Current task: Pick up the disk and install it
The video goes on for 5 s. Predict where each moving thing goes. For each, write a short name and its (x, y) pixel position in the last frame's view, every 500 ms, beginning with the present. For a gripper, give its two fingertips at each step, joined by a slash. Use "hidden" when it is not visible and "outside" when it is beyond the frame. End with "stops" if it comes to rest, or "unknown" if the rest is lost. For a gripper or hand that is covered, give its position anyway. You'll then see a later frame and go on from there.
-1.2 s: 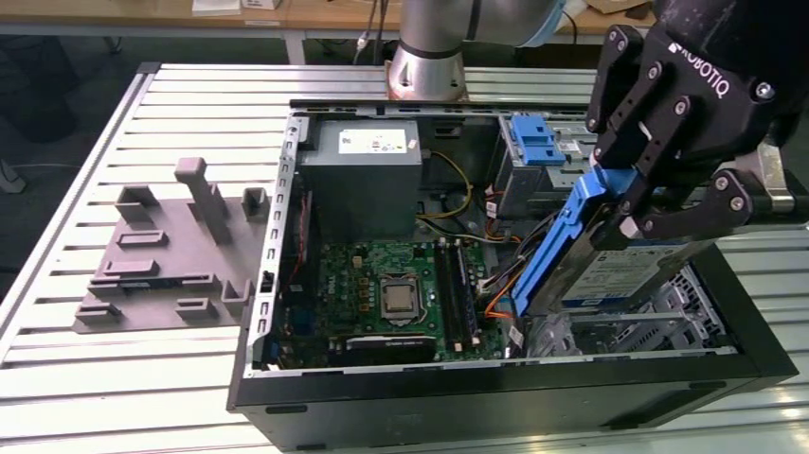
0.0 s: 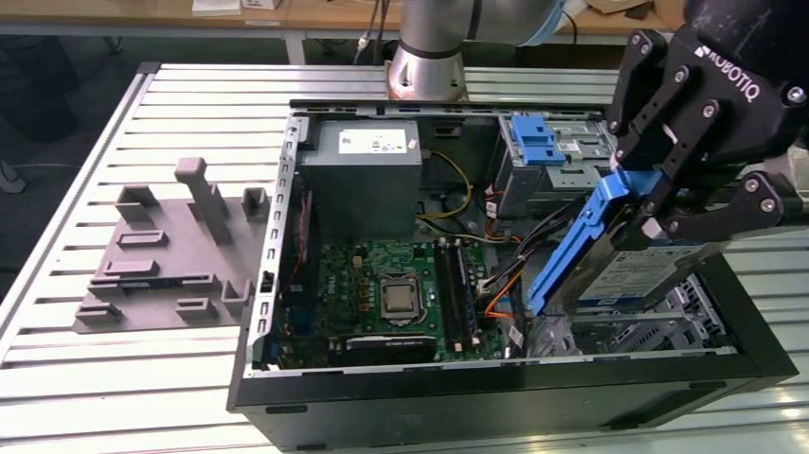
hard disk in blue caddy: (638, 250) (647, 249) (655, 249) (664, 249) (673, 248) (676, 248) (674, 249) (672, 251) (669, 253) stops
black Robotiq gripper: (623, 243)/(612, 221) (632, 243)/(621, 221) (641, 243)/(630, 221) (651, 243)/(639, 221) (660, 243)/(648, 221) (664, 243)/(652, 221) (660, 245)/(649, 223) (657, 247)/(645, 225) (654, 250)/(642, 227) (650, 253)/(639, 231) (647, 256)/(635, 234)

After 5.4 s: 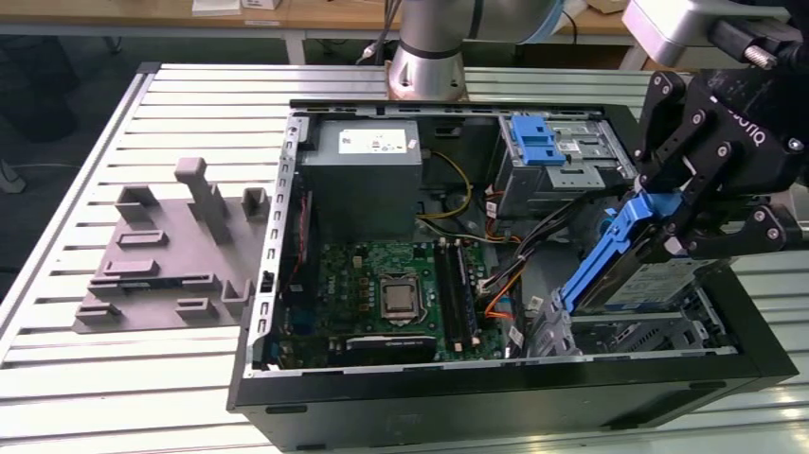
hard disk in blue caddy: (662, 257) (662, 257) (647, 275) (609, 319) (602, 328) stops
black Robotiq gripper: (645, 259)/(633, 236) (645, 259)/(633, 236) (644, 260)/(630, 234) (641, 263)/(621, 228) (636, 268)/(617, 236) (627, 269)/(614, 247) (617, 267)/(612, 256) (611, 272)/(606, 262) (606, 277)/(602, 267) stops

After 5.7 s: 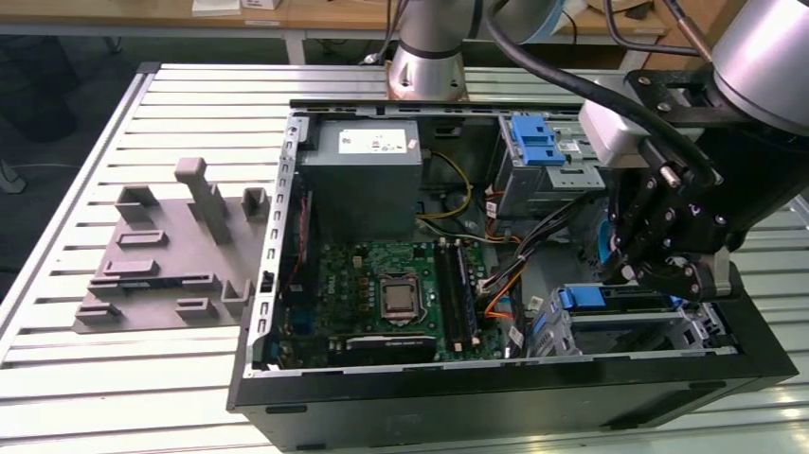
black Robotiq gripper: (604, 280)/(600, 270) (614, 276)/(610, 266) (624, 271)/(619, 261) (633, 267)/(628, 257) (641, 263)/(636, 253) stops

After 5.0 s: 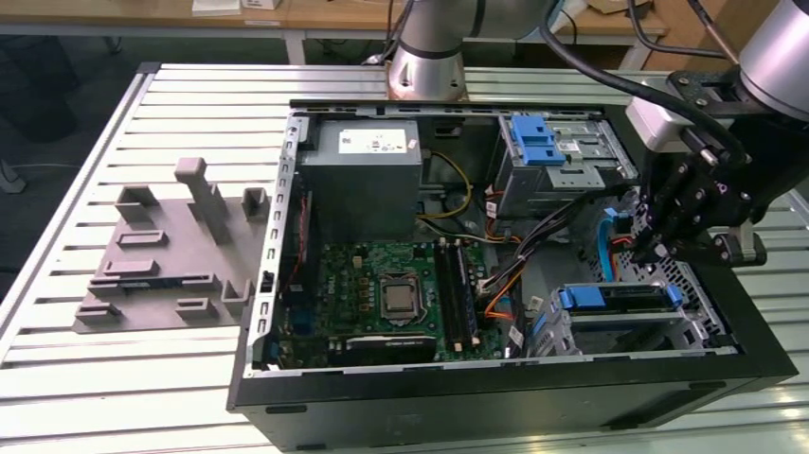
black Robotiq gripper: (636, 261)/(632, 251) (640, 269)/(636, 259) (642, 275)/(639, 265) (643, 278)/(639, 268) (643, 281)/(639, 271) (643, 284)/(640, 274) (643, 284)/(640, 274) (642, 285)/(639, 275) stops

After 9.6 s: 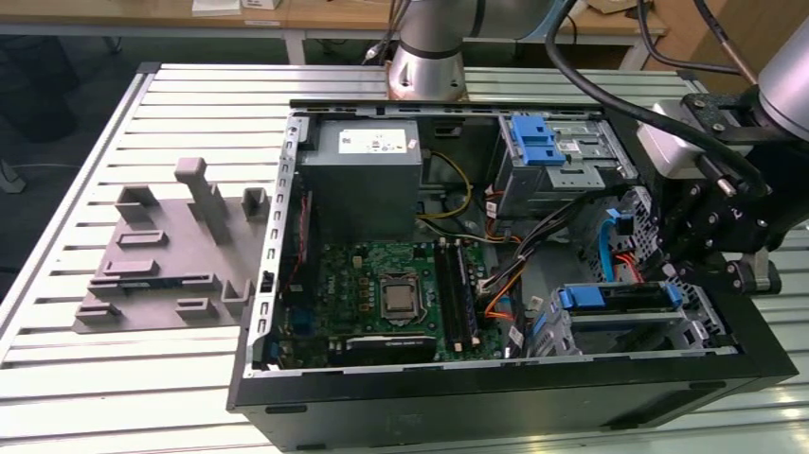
black Robotiq gripper: (645, 279)/(641, 269) (645, 279)/(641, 269) (645, 279)/(641, 269) (642, 279)/(639, 269) (638, 279)/(635, 269) (637, 276)/(633, 266) (636, 273)/(632, 263) (634, 270)/(630, 260) (632, 268)/(629, 258) stops

